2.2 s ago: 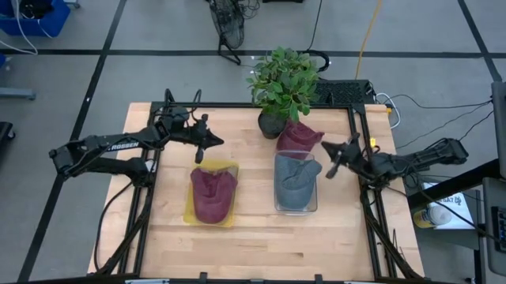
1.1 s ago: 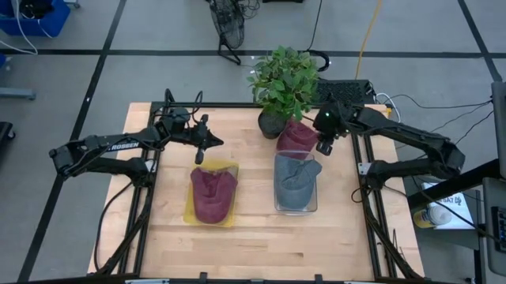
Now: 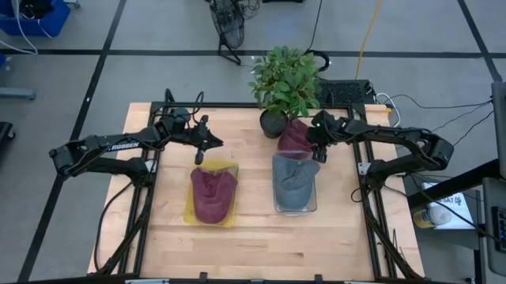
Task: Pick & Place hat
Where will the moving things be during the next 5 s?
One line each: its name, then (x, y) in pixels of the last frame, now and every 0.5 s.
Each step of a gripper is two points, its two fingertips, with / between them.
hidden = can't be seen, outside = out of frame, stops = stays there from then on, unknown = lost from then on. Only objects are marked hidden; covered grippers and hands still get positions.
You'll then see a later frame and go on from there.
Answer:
maroon baseball cap: (296, 139) (299, 137) (311, 129) (310, 144) (292, 167) (270, 181) (252, 180) (249, 182) (248, 180) (238, 175) (228, 177)
robot's left gripper: (224, 142)/(224, 144) (224, 142)/(224, 144) (225, 142)/(225, 144) (227, 148)/(227, 150) (232, 153)/(231, 155) (223, 152)/(222, 161) (224, 165)/(221, 182) (243, 174)/(240, 191) (247, 177)/(246, 188) (239, 181)/(239, 182) (216, 183)/(216, 183)
robot's right gripper: (309, 146)/(311, 138) (314, 135)/(314, 135) (325, 123)/(325, 123) (329, 132)/(329, 132) (301, 157)/(301, 157) (277, 172)/(277, 172) (259, 169)/(259, 169) (254, 168)/(254, 168) (255, 172)/(255, 172) (255, 170)/(255, 170) (262, 183)/(263, 174)

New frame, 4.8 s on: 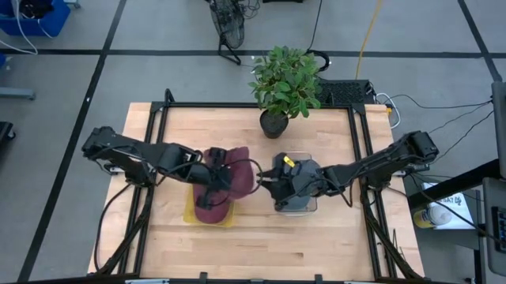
maroon baseball cap: (232, 173) (224, 183) (216, 193) stops
robot's left gripper: (228, 180)/(228, 181) (208, 193)/(207, 193) (206, 202)/(206, 203) (209, 206)/(209, 206) (210, 207)/(210, 208) (215, 199)/(213, 208) (209, 192)/(207, 195) (189, 175)/(189, 176) (186, 158)/(186, 158) (192, 155)/(192, 155) (200, 163)/(200, 163)
robot's right gripper: (256, 179)/(257, 174) (276, 190)/(275, 187) (295, 186)/(295, 185) (299, 183)/(299, 183) (299, 183)/(299, 183) (298, 183)/(298, 183) (298, 184)/(298, 184) (298, 183)/(298, 183) (308, 168)/(308, 168) (315, 161)/(315, 161) (316, 163)/(316, 163)

